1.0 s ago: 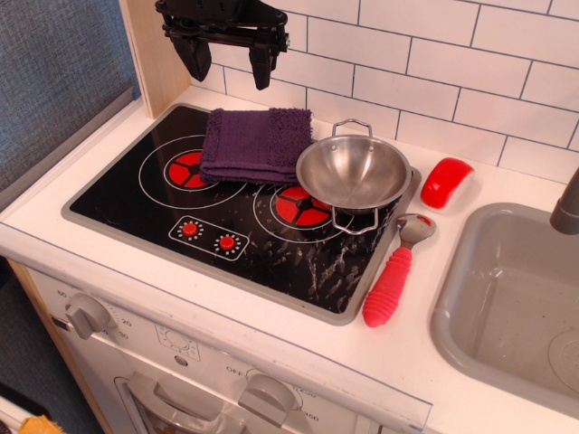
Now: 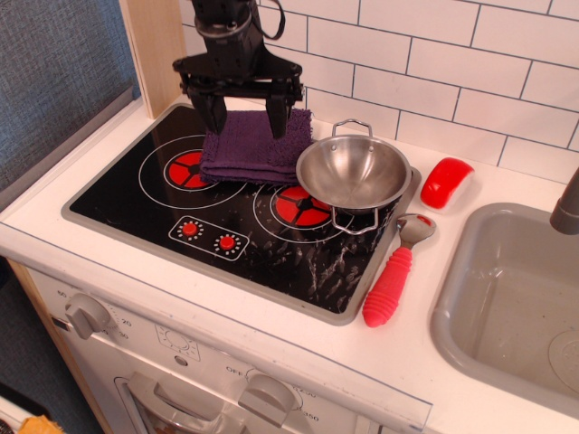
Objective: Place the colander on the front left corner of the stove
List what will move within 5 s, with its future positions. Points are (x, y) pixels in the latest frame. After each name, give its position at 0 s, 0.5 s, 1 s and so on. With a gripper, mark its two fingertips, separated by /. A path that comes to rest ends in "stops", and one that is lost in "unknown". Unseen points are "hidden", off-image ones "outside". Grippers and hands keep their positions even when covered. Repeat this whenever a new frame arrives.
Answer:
silver metal colander: (354, 175) (354, 175) (354, 175) (358, 175) (366, 174) (346, 160) (307, 137) (229, 154) (156, 172) (145, 176) (140, 175)
black robot gripper: (217, 134)/(279, 138) (244, 161)/(305, 158) (271, 188)/(332, 178) (298, 198)/(336, 192) (312, 193)/(329, 190) (291, 180)/(306, 177) (249, 162)/(264, 159) (172, 182)/(186, 179) (106, 201)/(120, 196) (96, 204)/(120, 194) (87, 201)/(127, 184)

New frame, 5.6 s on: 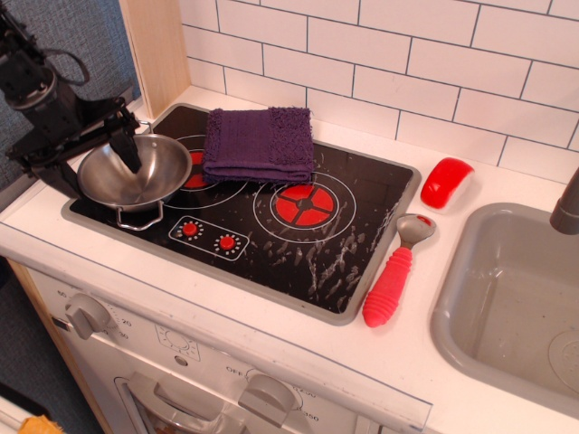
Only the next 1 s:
black robot gripper: (78, 198)/(137, 173) (81, 164)/(142, 140) (80, 146)/(143, 124)

